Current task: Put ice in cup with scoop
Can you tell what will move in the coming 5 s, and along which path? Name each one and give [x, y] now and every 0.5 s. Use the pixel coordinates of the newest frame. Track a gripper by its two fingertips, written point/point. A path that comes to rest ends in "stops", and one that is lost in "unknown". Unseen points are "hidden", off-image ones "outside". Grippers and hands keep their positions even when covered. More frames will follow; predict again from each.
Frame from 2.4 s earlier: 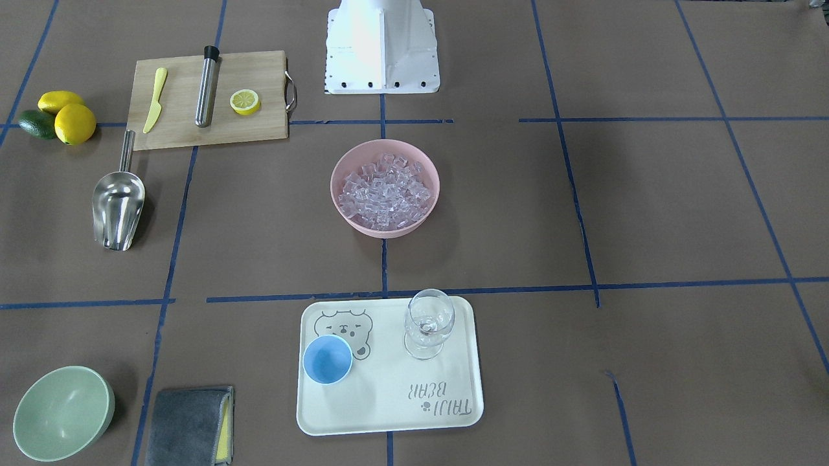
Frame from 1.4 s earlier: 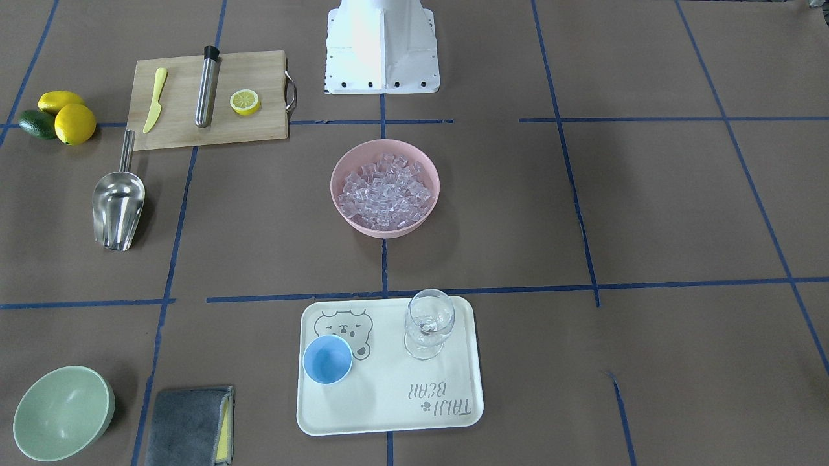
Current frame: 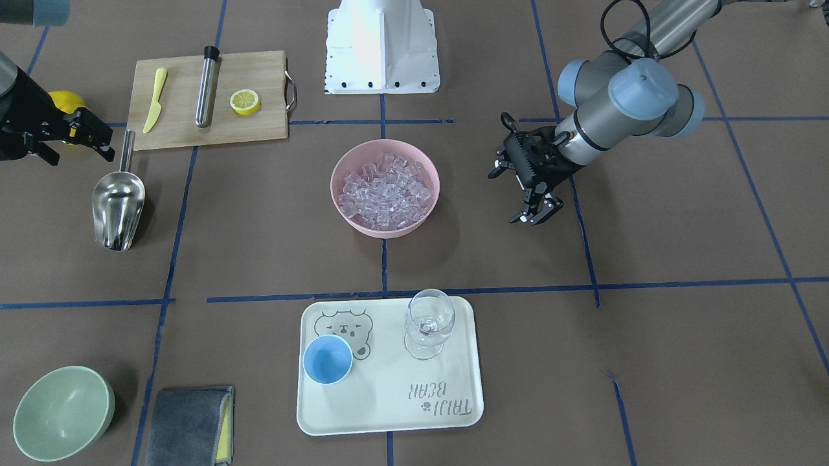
metal scoop: [119, 201] [119, 201] [119, 201] [119, 200] [118, 199] [117, 198] [142, 182] [186, 167] [244, 155] [301, 143] [324, 138]
robot's left gripper: [512, 223]/[492, 183] [484, 226]/[466, 185] [481, 225]/[463, 184] [480, 224]/[463, 183] [480, 223]/[463, 182] [479, 224]/[462, 183] [457, 213]/[446, 174] [451, 221]/[443, 182] [444, 223]/[437, 184] stops
robot's right gripper: [112, 158]/[60, 161] [147, 160]/[102, 156] [141, 160]/[99, 157] [150, 156]/[107, 153] [147, 161]/[115, 158] [141, 158]/[131, 158] [154, 142]/[144, 143] [202, 119]/[190, 122] [267, 96]/[255, 99] [282, 98]/[272, 104] [282, 98]/[273, 104]

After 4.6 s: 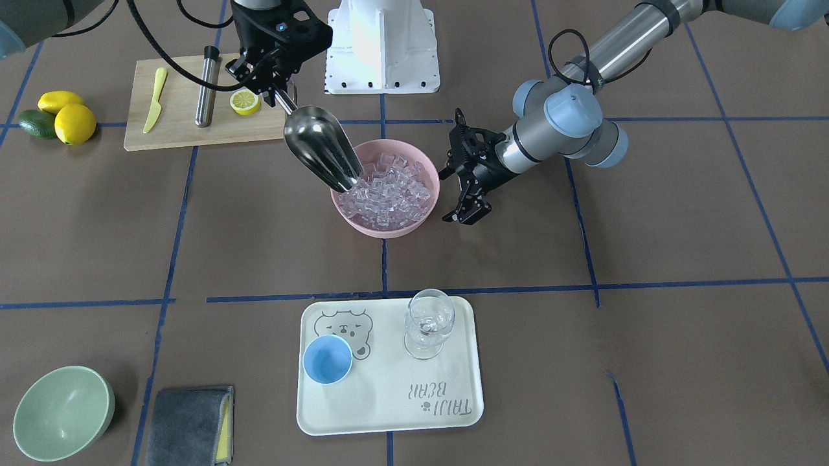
metal scoop: [317, 140] [327, 138] [330, 137] [330, 137] [328, 137] [330, 144] [333, 157] [337, 161] [341, 163] [345, 164] [351, 167]
robot's right gripper: [281, 98]/[272, 104] [283, 98]/[274, 105] [283, 94]/[276, 101] [288, 95]/[282, 103] [292, 94]/[286, 102] [293, 106]/[287, 114] [296, 124]/[290, 132] [283, 131]/[277, 139] [288, 136]/[283, 144] [292, 135]/[287, 143] [295, 142]/[291, 151]

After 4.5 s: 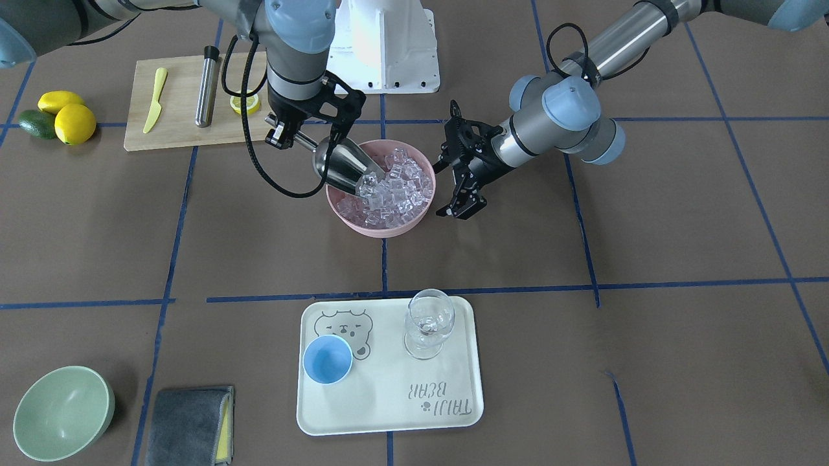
metal scoop: [345, 164] [351, 167] [357, 171] [359, 173] [355, 175] [352, 176] [341, 196] [318, 246] [297, 290] [290, 292] [284, 294]
small portion of clear ice cubes: [372, 186] [377, 188] [382, 189] [383, 192] [380, 195] [377, 199] [366, 221] [341, 274] [319, 323] [324, 338] [330, 354]
robot's right gripper: [292, 135]/[287, 143] [295, 142]/[291, 151] [299, 146]/[294, 155] [309, 147]/[304, 156] [312, 144]/[307, 153] [314, 145]/[308, 153] [290, 155]/[282, 163] [269, 194]/[258, 201] [272, 226]/[259, 232] [257, 225]/[245, 233] [239, 224]/[227, 232]

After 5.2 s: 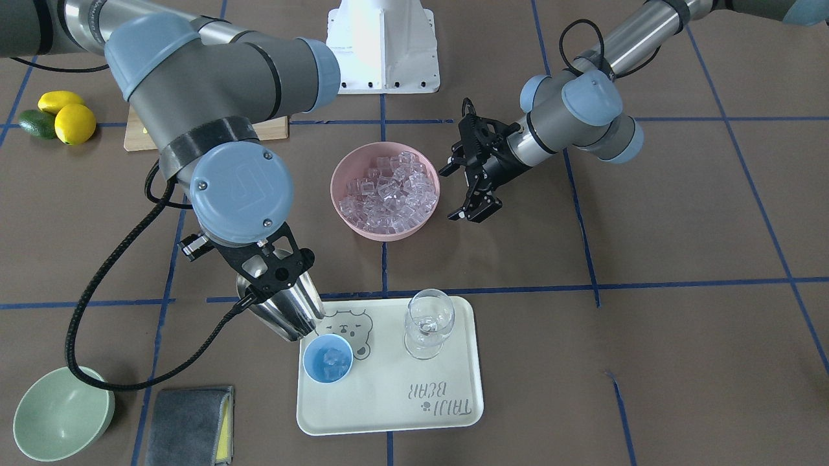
metal scoop: [281, 295] [256, 291] [232, 286] [189, 268] [140, 245] [91, 222] [101, 228] [111, 231] stops
robot's left gripper: [449, 221]/[440, 180] [449, 221]/[440, 180] [454, 224]/[444, 184] [477, 225]/[465, 185] [516, 230]/[500, 190] [596, 244]/[569, 205] [675, 237]/[638, 203] [706, 226]/[664, 194] [707, 225]/[664, 193] [708, 221]/[665, 189] [732, 212]/[687, 182]
robot's right gripper: [235, 225]/[223, 233] [232, 228]/[221, 237] [214, 217]/[201, 224] [158, 174]/[143, 177] [112, 153]/[99, 153] [112, 167]/[100, 166] [121, 178]/[110, 177] [135, 184]/[124, 184] [138, 185]/[127, 185] [140, 185]/[125, 185] [152, 182]/[112, 182]

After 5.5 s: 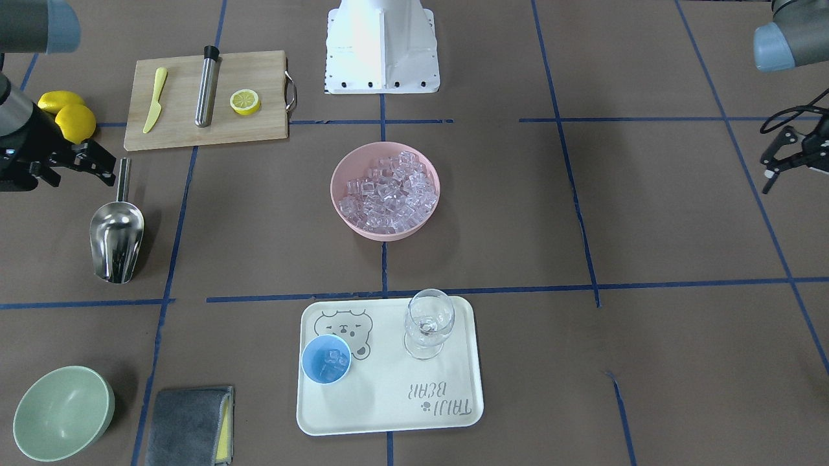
robot's left gripper: [825, 215]/[764, 193] outside/[816, 185] outside outside outside/[827, 166] outside/[824, 160] outside outside stops
robot's right gripper: [110, 182]/[59, 183] [23, 199]/outside outside outside outside outside outside outside outside outside outside

